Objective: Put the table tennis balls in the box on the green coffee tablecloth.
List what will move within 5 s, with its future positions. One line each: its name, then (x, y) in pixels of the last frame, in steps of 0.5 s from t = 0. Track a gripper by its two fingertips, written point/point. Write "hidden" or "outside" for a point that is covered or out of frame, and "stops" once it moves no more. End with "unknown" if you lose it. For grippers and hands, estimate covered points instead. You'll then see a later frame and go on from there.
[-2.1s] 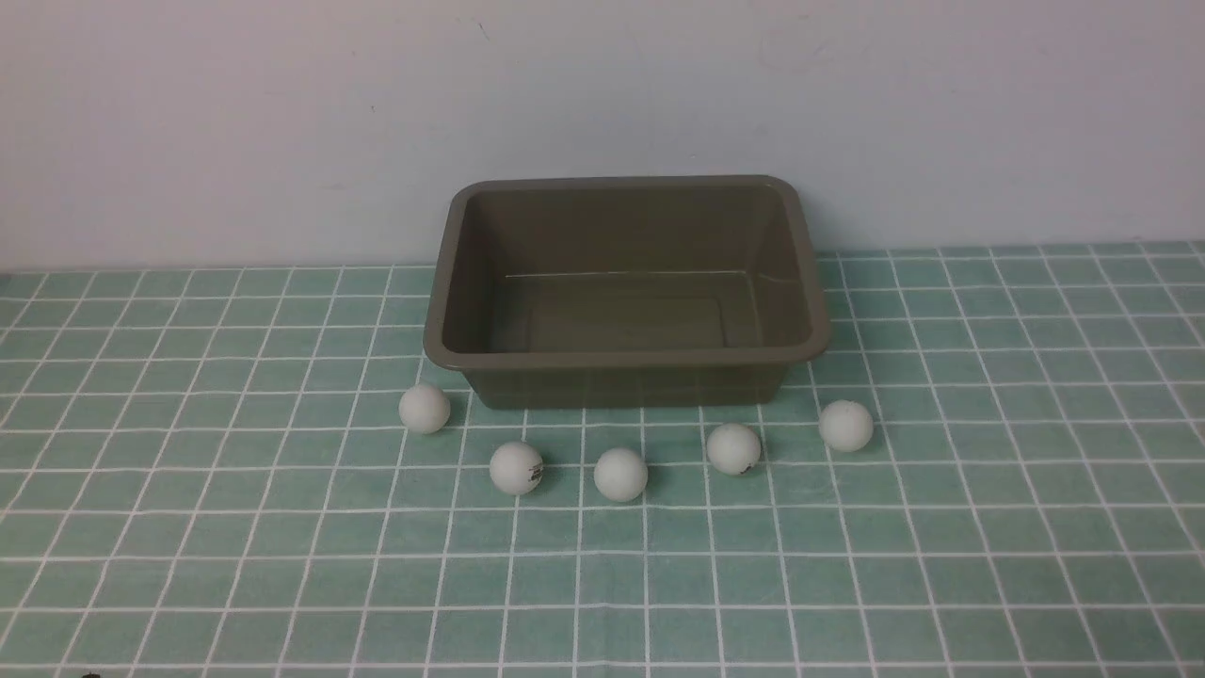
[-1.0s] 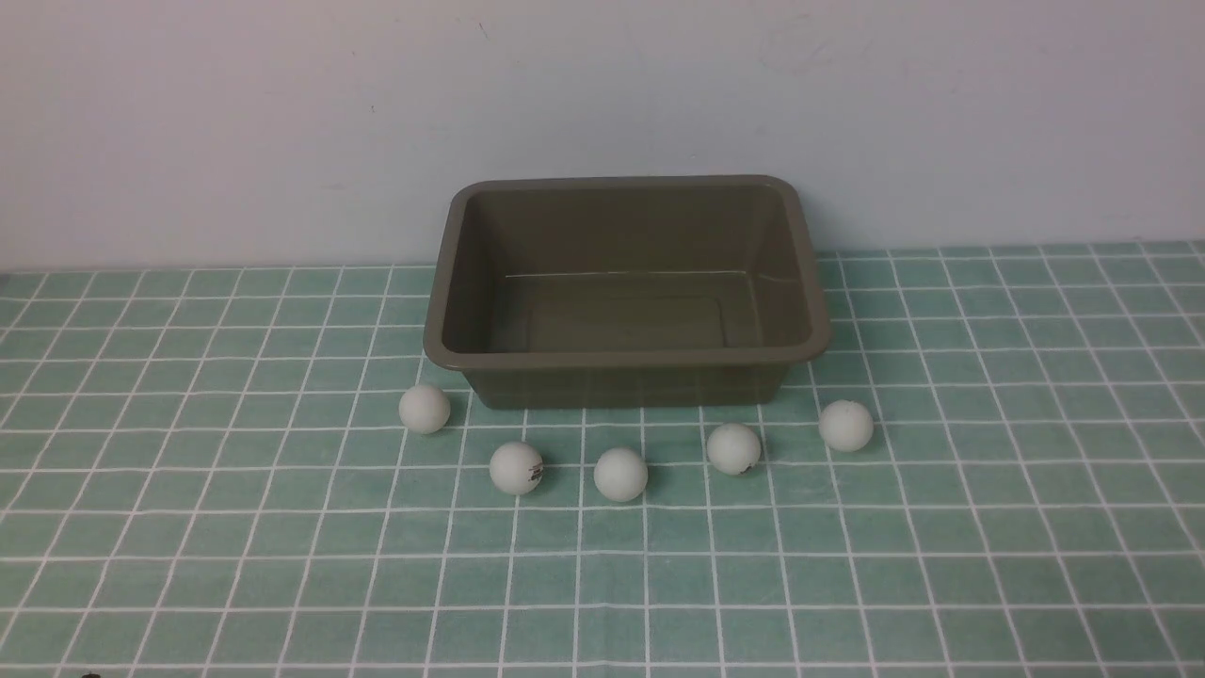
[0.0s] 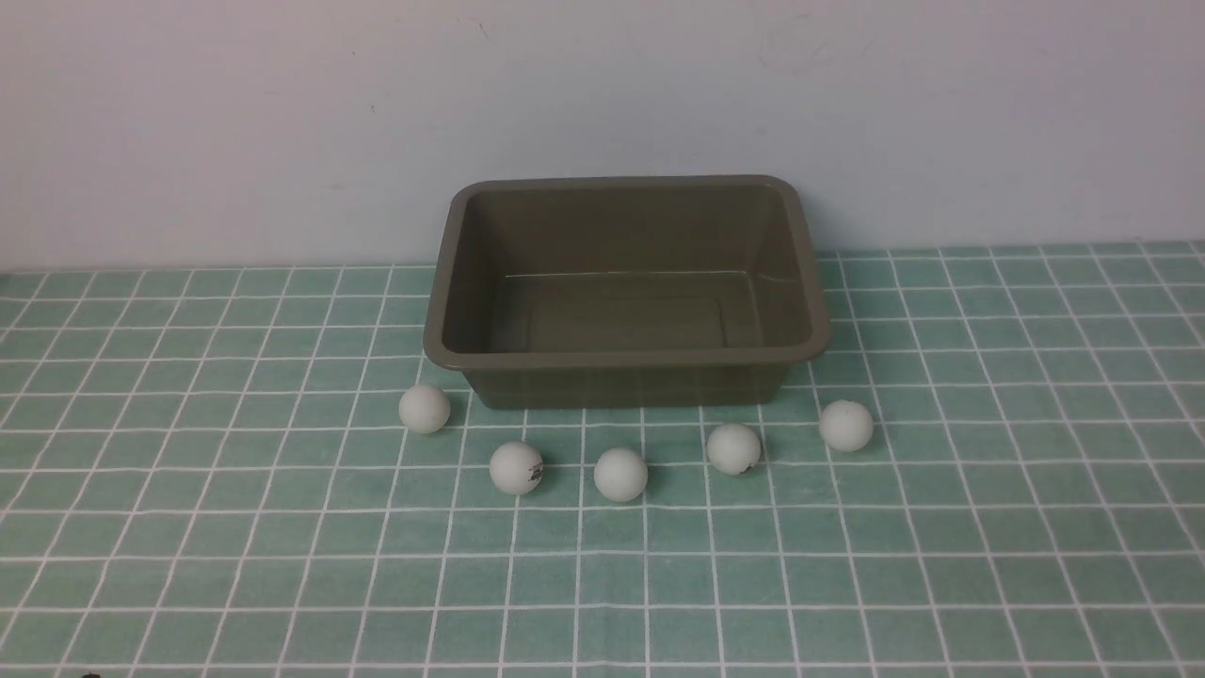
robot's left gripper: outside outside outside (46, 631)/(98, 611) (95, 534)/(174, 547) (193, 399)/(275, 428) (283, 377)/(345, 401) (357, 352)/(401, 388) (396, 383)/(433, 420) (408, 379)/(442, 416) (390, 359)/(416, 383)

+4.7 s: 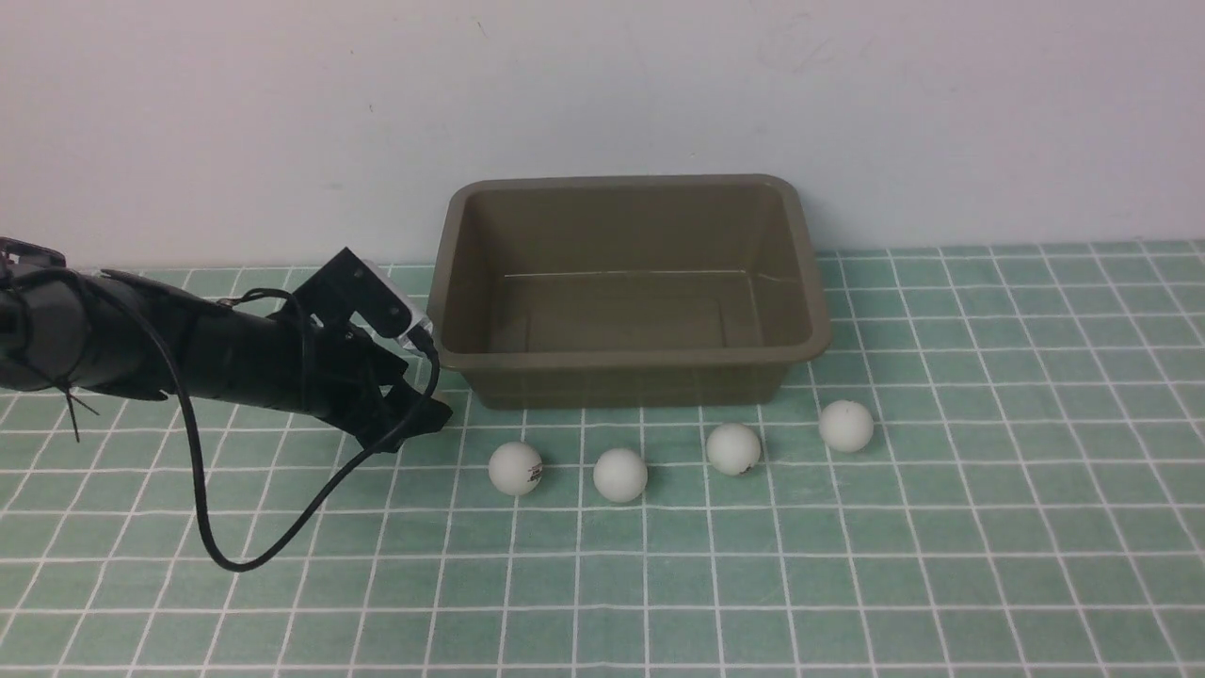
white table tennis ball: hidden hidden hidden hidden (522, 362) hidden hidden hidden hidden hidden (567, 365)
white table tennis ball: (516, 467) (516, 467) (516, 467) (516, 467) (516, 467) (516, 467) (516, 467) hidden hidden hidden (577, 237)
robot's left gripper: (410, 376)/(434, 401) (366, 293)/(396, 318) (505, 244)/(530, 274) (446, 174)/(485, 212) (324, 315)/(346, 328) (488, 435)/(530, 465) (506, 428)/(555, 460) (530, 448)/(559, 475) (574, 246)/(607, 277) (531, 196)/(585, 234) (567, 59)/(636, 111)

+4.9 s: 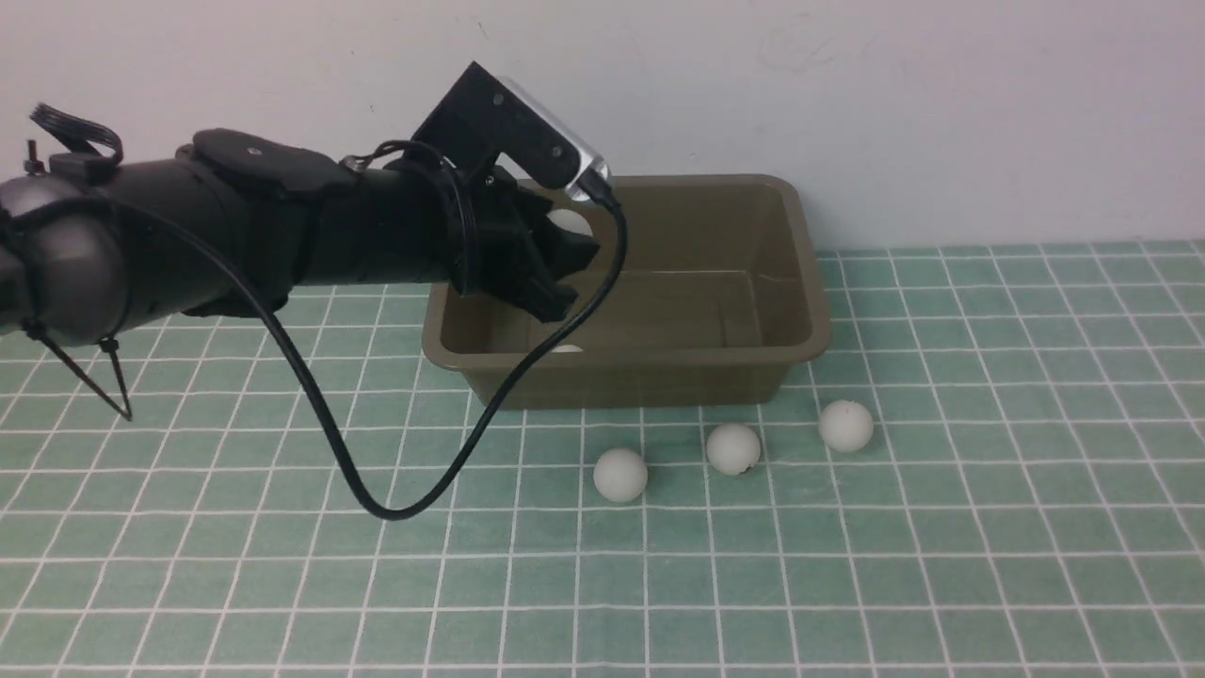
white table tennis ball: (567, 234) (643, 256) (707, 272) (736, 267) stops
white table tennis ball: (619, 475) (619, 475) (619, 475) (619, 475) (619, 475) hidden hidden (629, 360) (597, 330) hidden (622, 275)
robot's left gripper: (529, 43)/(602, 88) (570, 309)/(627, 348) (546, 413)/(605, 437) (610, 452)/(670, 476) (604, 463)/(646, 481) (632, 344)/(673, 373) (587, 212)/(634, 246) (700, 255)/(756, 292) (666, 452)/(696, 482) (736, 474)/(779, 514) (747, 425)/(802, 471)

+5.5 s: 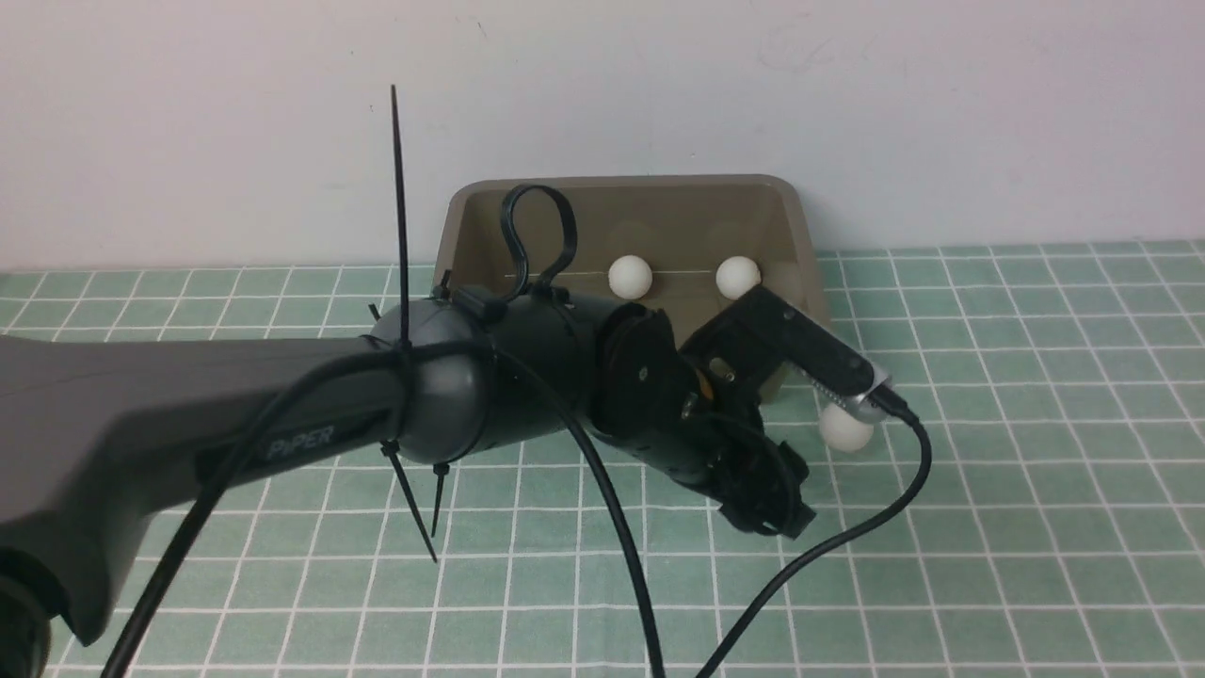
white table tennis ball: (738, 277) hidden (740, 307) (740, 316) stops
white table tennis ball: (629, 277) (666, 276) (685, 276) (670, 277) (663, 277) (669, 277) (676, 277) (668, 277) stops
white table tennis ball: (845, 426) (845, 426) (845, 426) (845, 426) (846, 426) (847, 426) (847, 426) (847, 426) hidden (729, 245) (677, 318)
robot's left gripper: (743, 434)/(798, 482) (642, 322)/(703, 377) (408, 209)/(480, 254) (367, 167)/(442, 213) (367, 168)/(442, 215) (363, 180)/(438, 227) (360, 191)/(434, 238) (360, 191)/(434, 238) (358, 196)/(432, 243) (351, 217)/(424, 264) (347, 228)/(420, 275)
robot's right gripper: outside outside outside (1035, 391)/(1097, 350) (893, 362)/(937, 339) (836, 386)/(878, 363) (826, 410)/(868, 388) (828, 435)/(860, 420) (845, 269)/(882, 254) (713, 257)/(744, 242) (785, 223)/(832, 201)

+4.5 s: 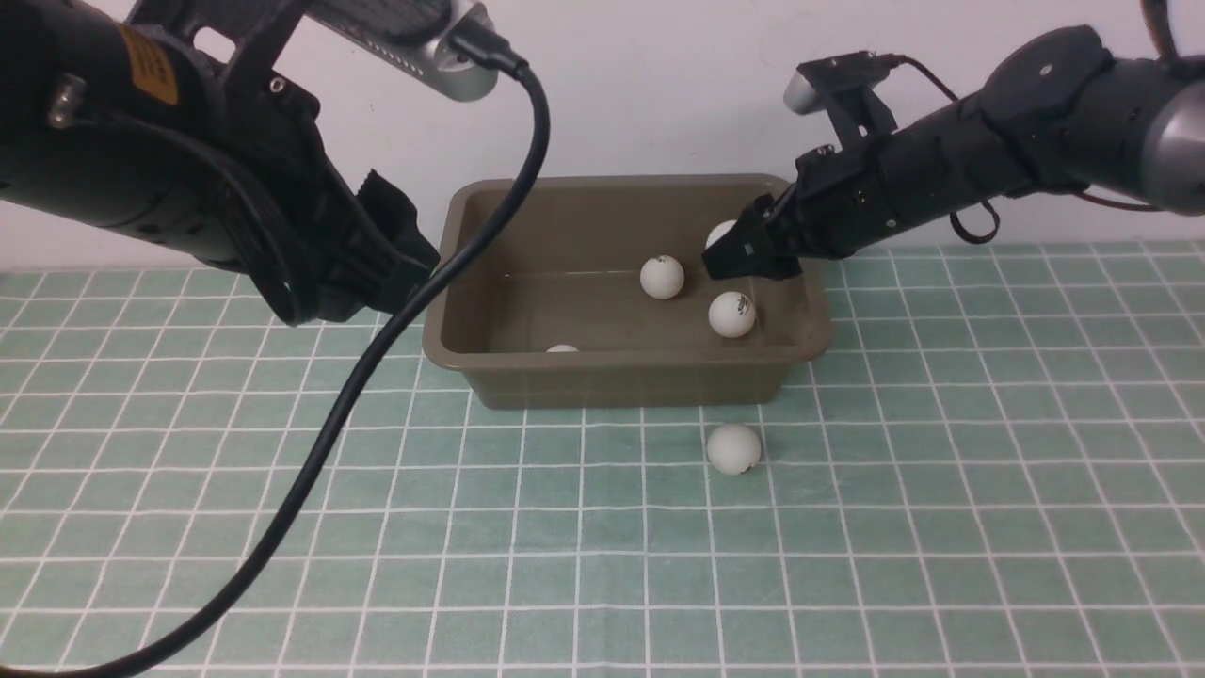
white table tennis ball: (732, 448) (732, 448) (732, 448) (732, 448) (732, 448) hidden hidden hidden hidden (660, 271) (723, 363)
white table tennis ball: (729, 245) (677, 318) (638, 362) (618, 363) (610, 363) stops
robot's left gripper: (351, 217)/(424, 264) (347, 228)/(420, 275) (352, 213)/(425, 260) (352, 214)/(425, 261) (351, 217)/(424, 264) (351, 217)/(424, 264) (351, 217)/(424, 264) (351, 216)/(424, 263) (357, 216)/(430, 262) (375, 225)/(449, 267) (377, 223)/(451, 265)
robot's right gripper: (713, 257)/(744, 242) (785, 223)/(832, 201) (803, 288)/(829, 278) (724, 440)/(757, 428) (720, 424)/(774, 403) (722, 427)/(777, 406) (710, 468)/(760, 448) (737, 462)/(770, 439) (705, 304)/(742, 277) (632, 273)/(670, 241) (885, 49)/outside

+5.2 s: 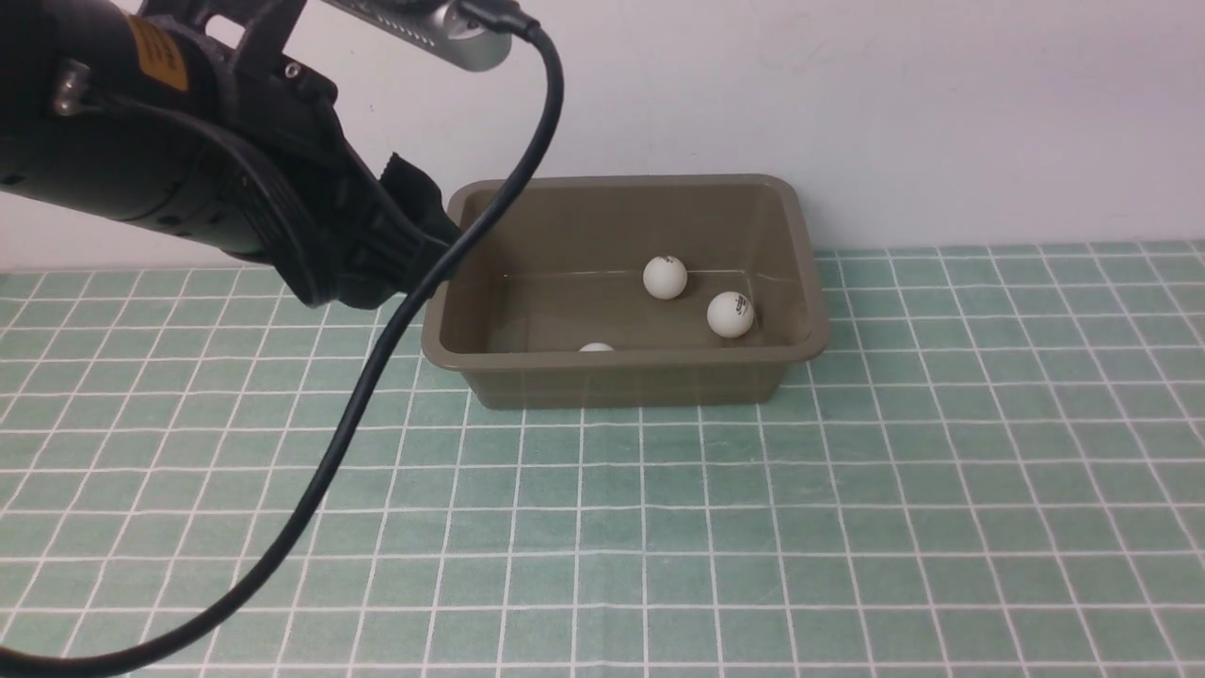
robot's left gripper: (381, 211)/(455, 254) (385, 199)/(459, 241) (391, 200)/(465, 241) (400, 203)/(474, 242) (401, 204)/(476, 243) (402, 204)/(477, 243) (402, 204)/(477, 243) (403, 204)/(478, 244) (440, 168)/(517, 200) (443, 151)/(522, 181) (92, 297)/(183, 321)
robot's right gripper: outside outside (1190, 561)/outside (1157, 598)/outside (1156, 598)/outside outside outside outside stops

